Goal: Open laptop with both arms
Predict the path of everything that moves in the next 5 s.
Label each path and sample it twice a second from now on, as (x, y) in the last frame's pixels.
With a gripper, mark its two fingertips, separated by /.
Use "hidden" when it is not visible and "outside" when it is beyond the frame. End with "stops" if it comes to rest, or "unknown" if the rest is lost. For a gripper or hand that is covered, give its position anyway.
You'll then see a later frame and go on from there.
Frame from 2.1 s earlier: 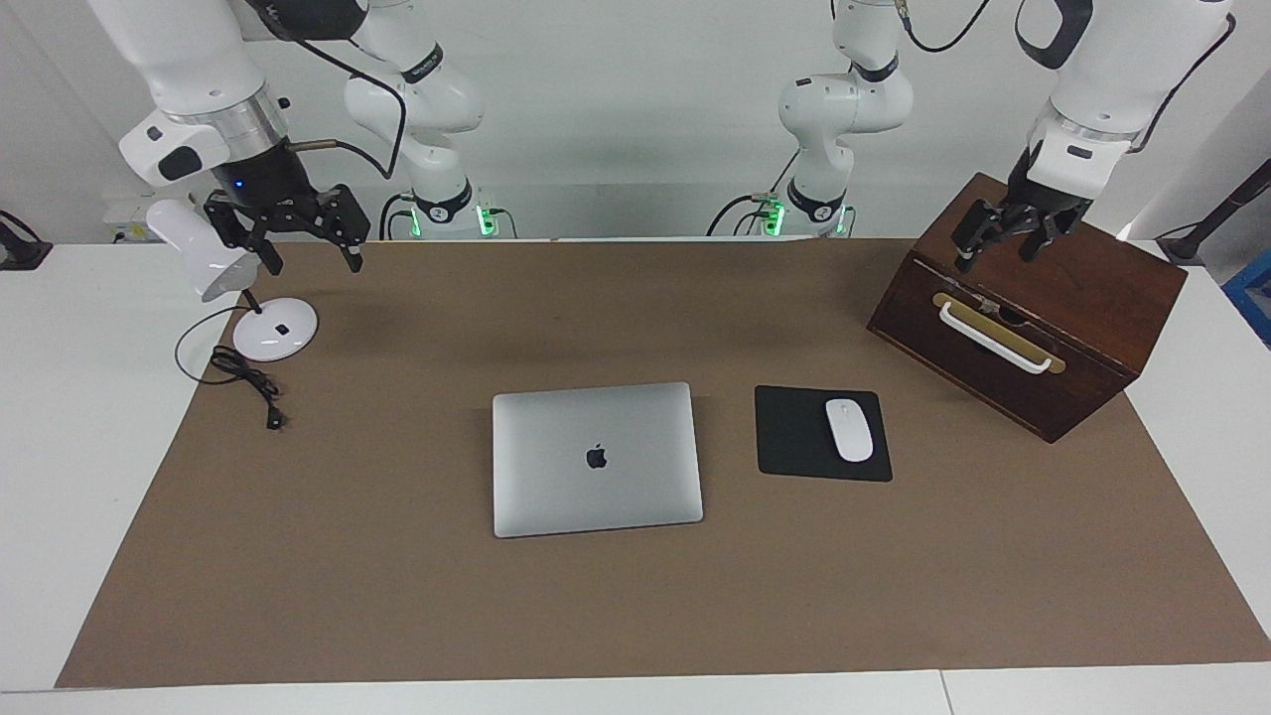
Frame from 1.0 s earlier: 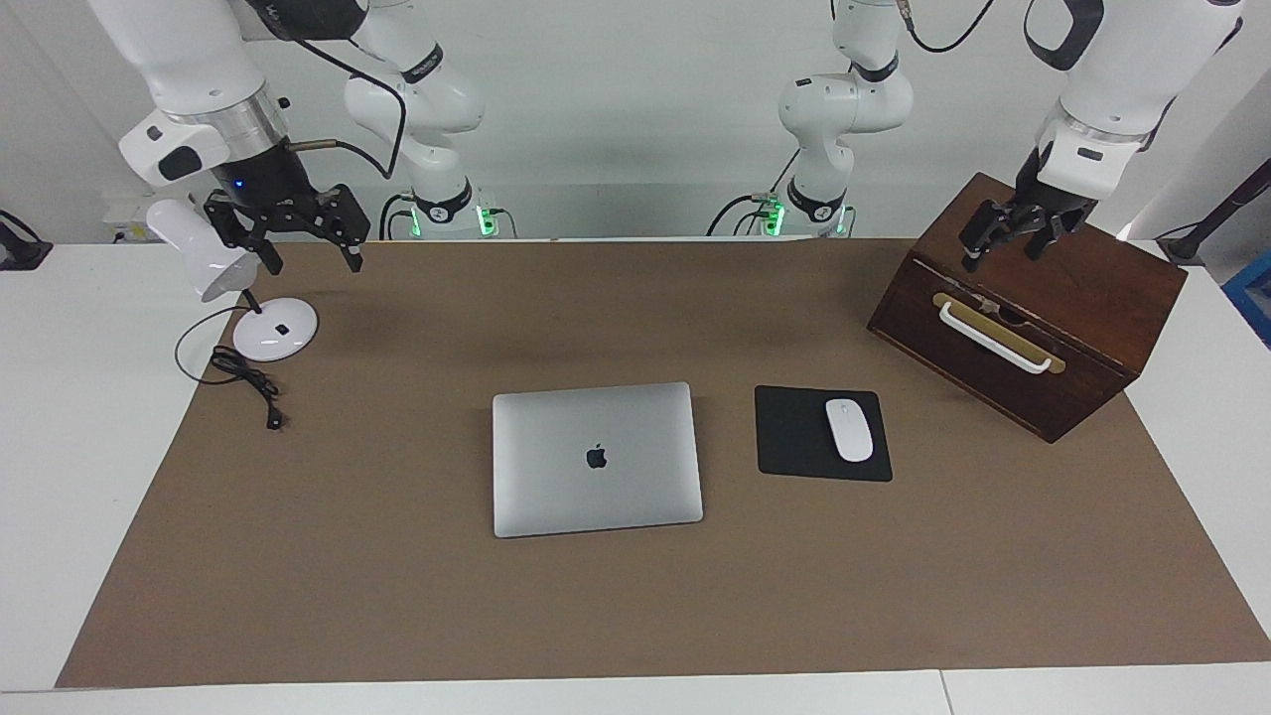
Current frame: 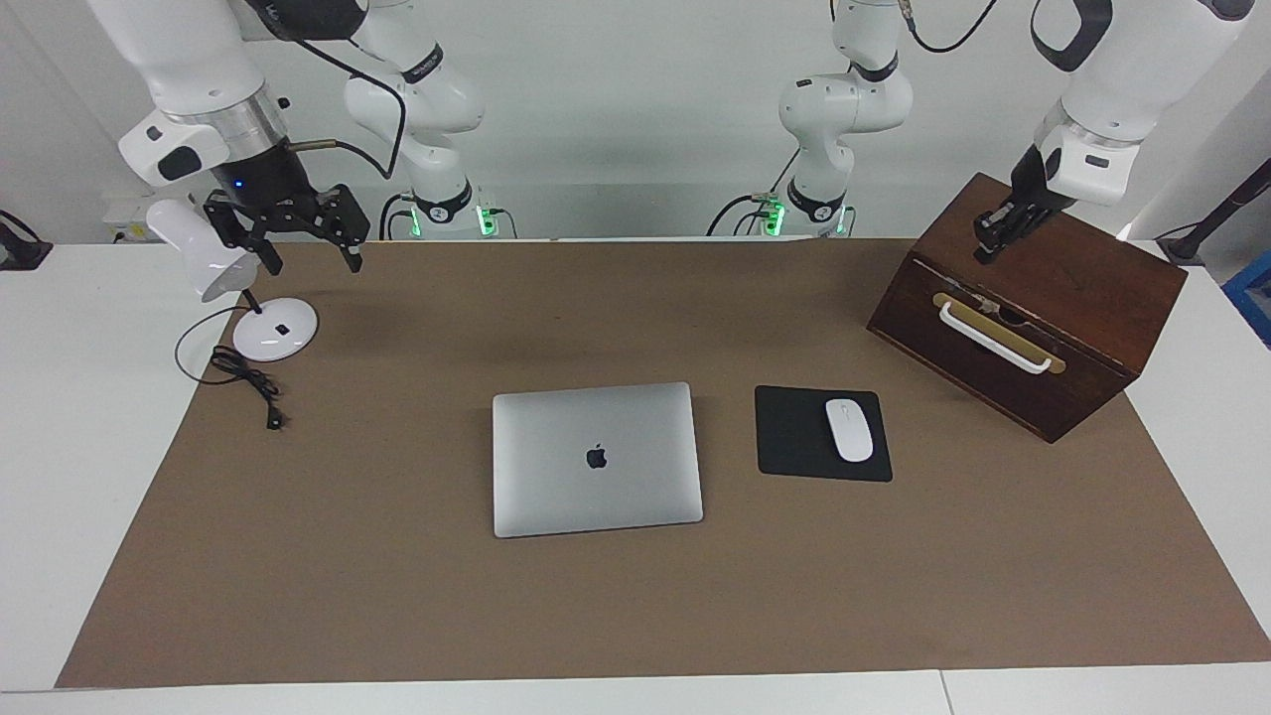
robot's left gripper: (984, 256)/(984, 256) (935, 260)/(935, 260) (897, 291)/(897, 291) (854, 323)/(854, 323) (812, 357)/(812, 356) (786, 370)/(786, 370) (763, 377)/(762, 376) (733, 386)/(733, 386) (713, 393)/(713, 393) (698, 398)/(697, 397) (687, 401)/(687, 401)
robot's right gripper: (280, 269)/(354, 267) (280, 269)/(354, 267) (284, 269)/(358, 266) (314, 267)/(388, 262) (353, 269)/(426, 260) (405, 277)/(475, 263) (412, 293)/(479, 270) (452, 311)/(507, 286) (475, 327)/(519, 302) (511, 341)/(541, 316) (533, 364)/(557, 338)

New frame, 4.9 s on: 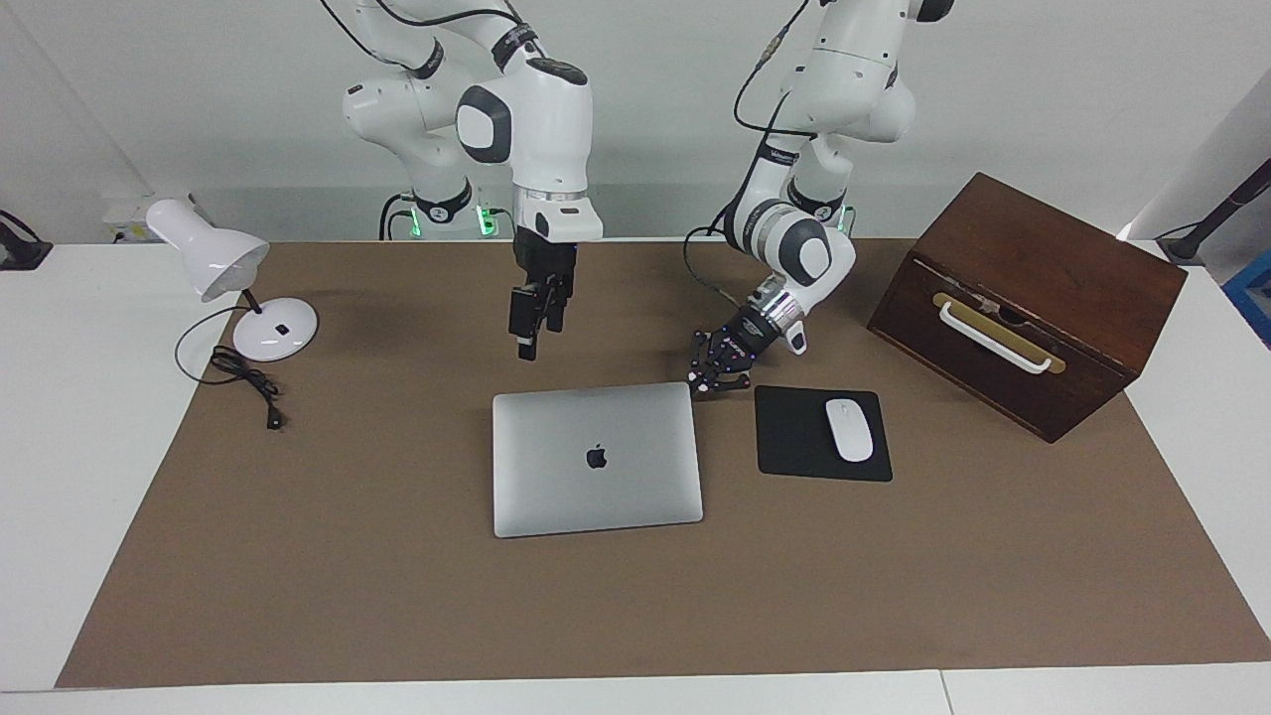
robot's right gripper: (527, 357)/(552, 331) (546, 378)/(566, 351) (562, 390)/(576, 362) (576, 400)/(585, 373) (593, 401)/(599, 374) (600, 409)/(602, 382) (595, 417)/(598, 391) (604, 433)/(607, 406) stops

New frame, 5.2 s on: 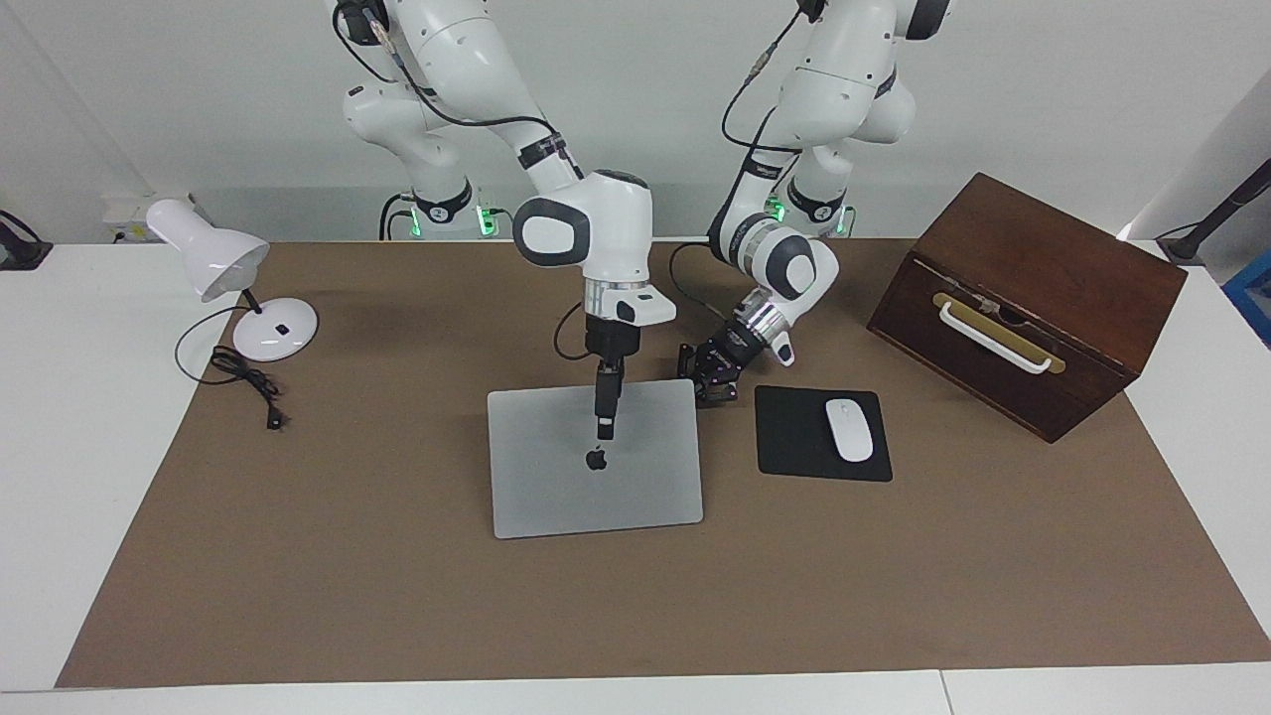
robot's right gripper: (606, 437)/(611, 412) (605, 439)/(611, 414) (602, 439)/(609, 415) (602, 439)/(609, 416) (600, 440)/(609, 417) (597, 442)/(607, 420) (595, 444)/(606, 422) (596, 448)/(608, 426) (592, 454)/(604, 433) (586, 460)/(601, 439) (585, 465)/(600, 444)

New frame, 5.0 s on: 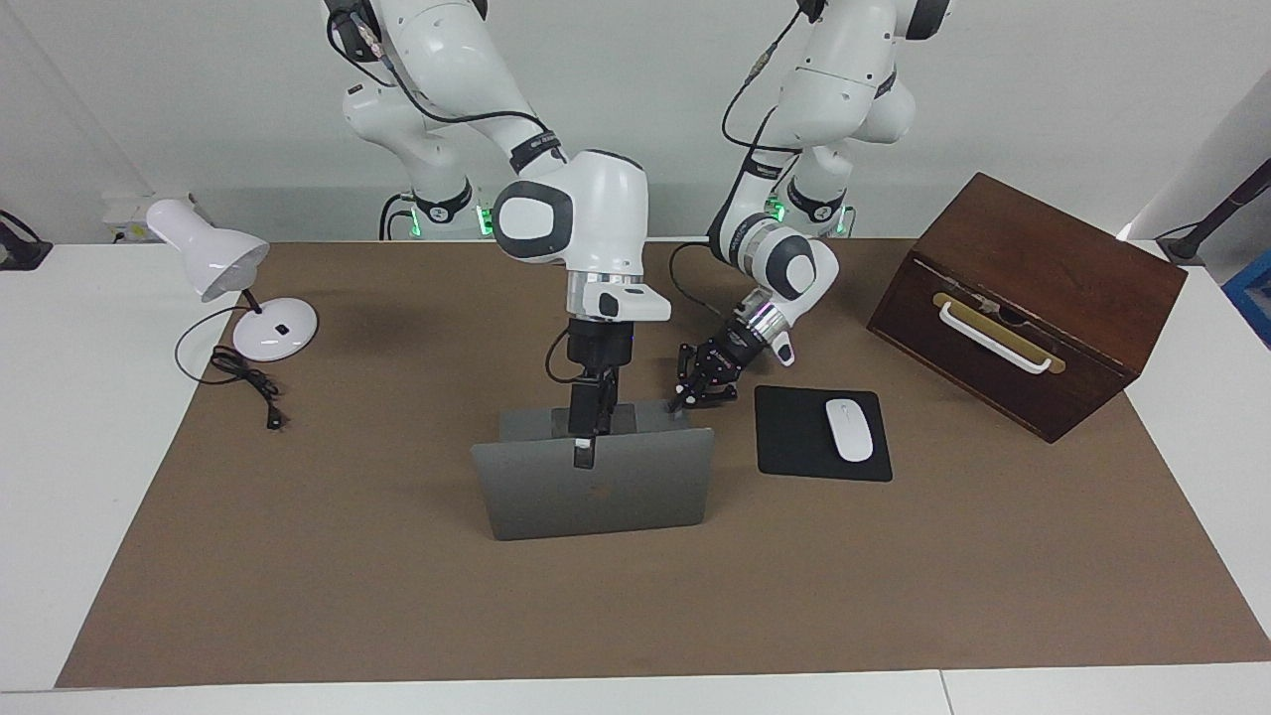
robot's left gripper: (676, 413)/(675, 412) (676, 413)/(675, 412) (676, 413)/(675, 412) (676, 413)/(675, 412) (676, 413)/(675, 412) (676, 413)/(675, 412) (676, 413)/(675, 412) (676, 413)/(676, 413) (683, 418)/(683, 418) (703, 434)/(703, 433) (739, 440)/(738, 440)
robot's right gripper: (585, 465)/(600, 444) (585, 473)/(599, 453) (579, 478)/(593, 457) (579, 481)/(591, 462) (578, 482)/(588, 464) (549, 483)/(571, 462) (527, 458)/(561, 436) (518, 435)/(560, 411) (485, 409)/(540, 384) (422, 383)/(492, 360) (391, 354)/(468, 339)

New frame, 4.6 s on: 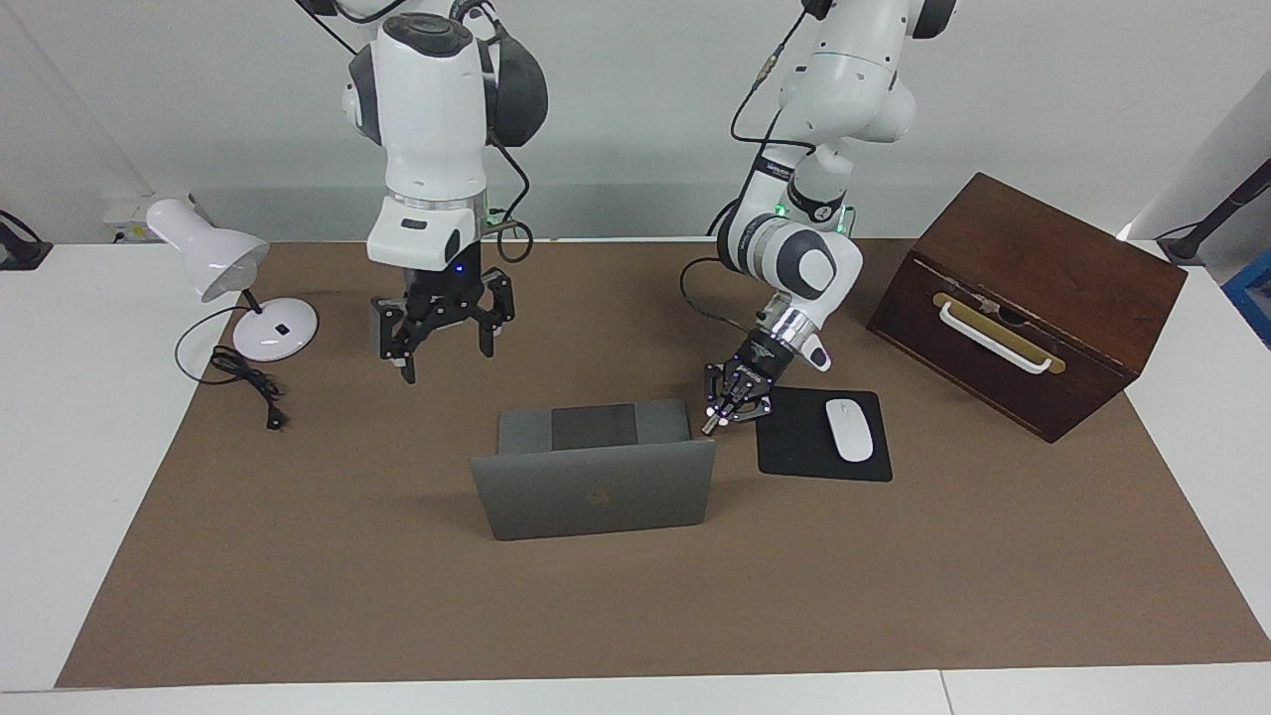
robot's left gripper: (711, 437)/(710, 437) (752, 442)/(752, 442) (822, 453)/(821, 453) (892, 461)/(891, 460) (956, 449)/(956, 449) (989, 402)/(989, 401) (995, 334)/(995, 333) (984, 250)/(985, 249) (973, 254)/(995, 242) (974, 278)/(1015, 258) (970, 284)/(1024, 268)
robot's right gripper: (411, 377)/(482, 354) (389, 347)/(467, 334) (351, 329)/(430, 322) (313, 320)/(392, 317) (286, 312)/(364, 312) (281, 306)/(356, 310) (282, 304)/(357, 310) (273, 293)/(349, 299) (268, 287)/(343, 294) stops

